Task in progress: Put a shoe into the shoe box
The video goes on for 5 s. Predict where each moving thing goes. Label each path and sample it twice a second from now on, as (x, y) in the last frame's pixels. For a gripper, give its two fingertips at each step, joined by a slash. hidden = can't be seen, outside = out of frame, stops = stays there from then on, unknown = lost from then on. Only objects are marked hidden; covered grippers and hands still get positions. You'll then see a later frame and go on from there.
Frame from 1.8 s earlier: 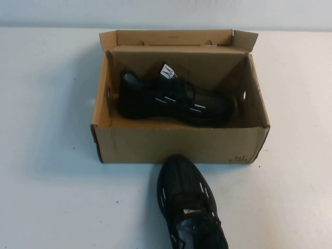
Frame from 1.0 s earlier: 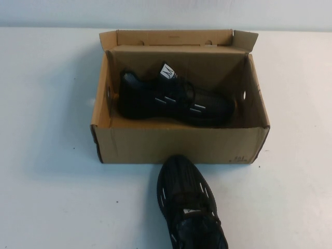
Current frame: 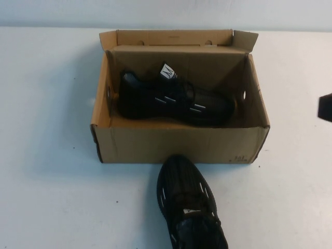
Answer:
black sneaker: (192, 214) (192, 214) (192, 214) (192, 214) (192, 214) (192, 215) (189, 214) (187, 215) (188, 209) (198, 202) (223, 212)
cardboard shoe box: (180, 99) (180, 99) (180, 99) (180, 99) (180, 99) (180, 99) (180, 99) (180, 98) (179, 95) (175, 91) (175, 91)
black sneaker: (175, 100) (175, 100) (175, 100) (175, 100) (175, 100) (175, 100) (175, 100) (175, 100) (174, 97) (172, 92) (172, 92)
robot's left gripper: outside outside outside outside outside outside outside outside outside outside (25, 217)/(25, 217)
robot's right gripper: (322, 108)/(322, 108) (255, 171)/(255, 171) (210, 228)/(218, 201) (190, 236)/(198, 206) (185, 220)/(190, 195) (184, 217)/(189, 197) (189, 211)/(194, 191) (189, 217)/(196, 189) (192, 207)/(194, 200) (200, 195)/(200, 194) (218, 194)/(217, 193)

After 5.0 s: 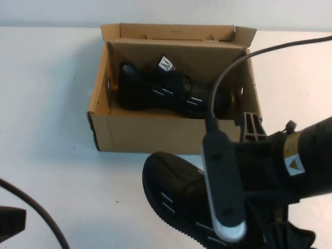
black sneaker: (223, 212) (233, 200) (243, 189) (236, 183) (220, 181) (216, 179) (222, 176) (223, 176) (224, 175) (222, 161) (219, 146)
robot's left gripper: (25, 217)/(25, 217) (100, 180)/(100, 180) (136, 139)/(136, 139) (131, 149)/(146, 133) (145, 148)/(161, 130) (159, 153)/(170, 141) (163, 150)/(166, 146) (162, 151)/(166, 147) (160, 151)/(164, 148) (161, 135)/(165, 132) (157, 121)/(161, 118)
robot's right gripper: (218, 194)/(217, 193) (249, 175)/(249, 174) (240, 150)/(240, 149) (240, 158)/(239, 157) (213, 146)/(213, 144) (208, 147)/(208, 146) (205, 150)/(205, 149) (205, 159)/(202, 130) (236, 139)/(242, 83) (254, 131)/(271, 76) (266, 137)/(297, 94)

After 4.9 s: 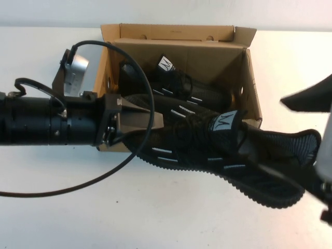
black sneaker: (220, 146) (215, 143) (214, 144) (211, 146) (210, 148) (210, 149) (209, 150) (224, 148) (260, 142) (246, 118) (219, 89)
robot's left gripper: (159, 123)/(162, 120) (156, 118)/(160, 116) (157, 117)/(161, 115) (159, 117)/(163, 116) (161, 119)/(165, 119) (159, 119)/(163, 119) (159, 119)/(166, 117) (162, 119)/(174, 113) (156, 85)/(167, 77) (111, 103)/(112, 103) (43, 96)/(43, 96)
robot's right gripper: (266, 158)/(288, 106) (252, 120)/(290, 107) (217, 143)/(249, 155) (208, 136)/(236, 155) (171, 131)/(201, 150) (170, 130)/(190, 145) (182, 139)/(183, 139) (200, 133)/(201, 134) (246, 130)/(247, 130) (266, 100)/(267, 101) (201, 80)/(202, 80)

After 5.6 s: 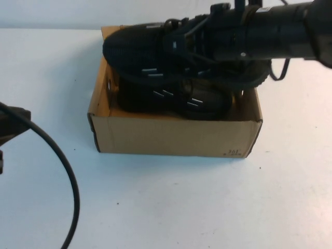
black sneaker: (187, 54) (178, 86) (174, 105) (173, 110) (172, 113) stops
robot's left gripper: (28, 115)/(28, 115) (29, 120)/(29, 120) (30, 121)/(30, 121) (31, 126)/(32, 126) (32, 130)/(33, 130) (33, 131)/(33, 131) (32, 133)/(32, 133) (23, 169)/(24, 169) outside outside outside
robot's right gripper: (166, 45)/(167, 45) (156, 82)/(156, 82) (150, 103)/(151, 103) (144, 103)/(158, 102) (157, 110)/(172, 105) (163, 110)/(178, 106) (184, 106)/(199, 104) (191, 69)/(200, 65) outside outside outside

